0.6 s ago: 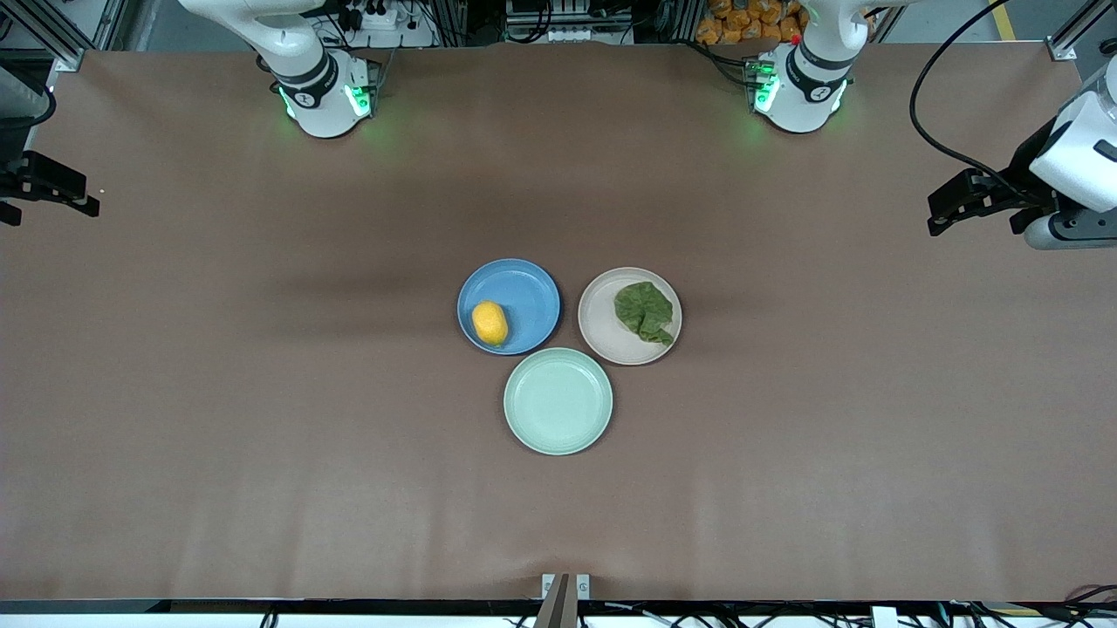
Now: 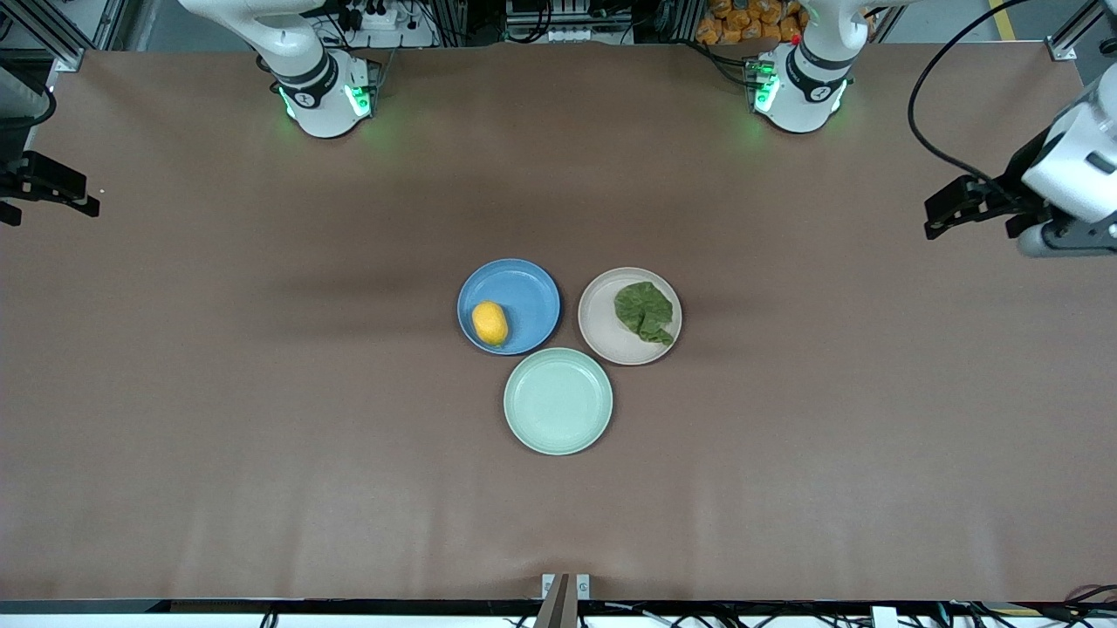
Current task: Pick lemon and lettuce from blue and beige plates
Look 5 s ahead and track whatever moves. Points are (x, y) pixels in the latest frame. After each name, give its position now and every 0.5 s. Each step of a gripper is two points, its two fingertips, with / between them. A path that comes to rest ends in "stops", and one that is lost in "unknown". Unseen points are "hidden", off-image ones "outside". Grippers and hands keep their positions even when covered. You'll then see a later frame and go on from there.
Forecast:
green lettuce leaf: (644, 310) (644, 310) (644, 310) (644, 310) (644, 310) (644, 310) (644, 310) (644, 310) (644, 310) (644, 313) (667, 329)
robot's left gripper: (929, 235)/(1003, 232) (839, 279)/(898, 271) (725, 293)/(775, 274) (644, 296)/(686, 274) (634, 307)/(674, 285) (627, 318)/(667, 298) (626, 326)/(664, 306) (629, 327)/(658, 312) (638, 323)/(648, 318) (641, 324)/(642, 323) (654, 339)/(655, 338)
robot's right gripper: (24, 219)/(96, 210) (53, 235)/(121, 226) (151, 285)/(209, 274) (249, 313)/(302, 300) (338, 334)/(390, 323) (426, 336)/(475, 329) (458, 334)/(505, 327) (468, 328)/(512, 321) (478, 324)/(521, 318) (486, 324)/(514, 320) (471, 319)/(499, 316)

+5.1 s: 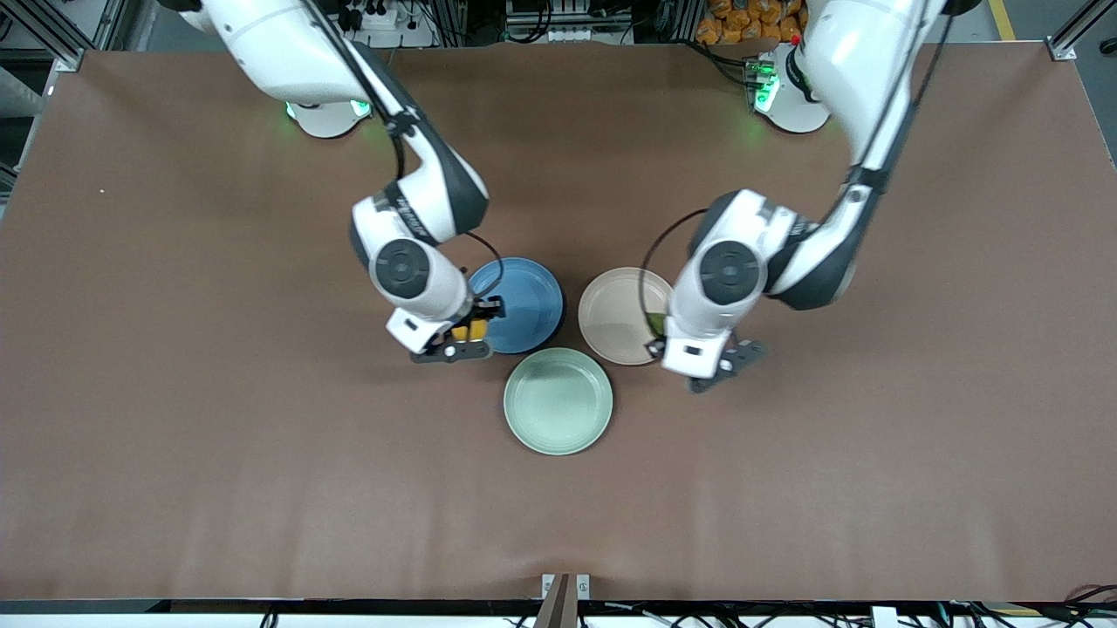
yellow lemon: (469, 326) (367, 342) (283, 355) (255, 357) (268, 356) (282, 359) stops
green lettuce leaf: (674, 333) (767, 352) (817, 362) (805, 363) (795, 366) stops
robot's left gripper: (671, 345)/(673, 344) (766, 366)/(767, 365) (819, 369)/(821, 369) (806, 370)/(824, 365) (808, 386)/(860, 373) (868, 346)/(933, 334) (913, 290)/(989, 279) (923, 262)/(994, 255) (940, 243)/(1014, 240) (937, 233)/(1012, 231) (936, 234)/(1011, 232)
robot's right gripper: (460, 319)/(488, 316) (366, 340)/(396, 334) (266, 350)/(297, 344) (242, 352)/(272, 347) (259, 358)/(288, 353) (273, 362)/(301, 357) (270, 368)/(309, 360) (247, 381)/(297, 370) (193, 381)/(251, 370) (144, 328)/(205, 318) (101, 263)/(163, 253)

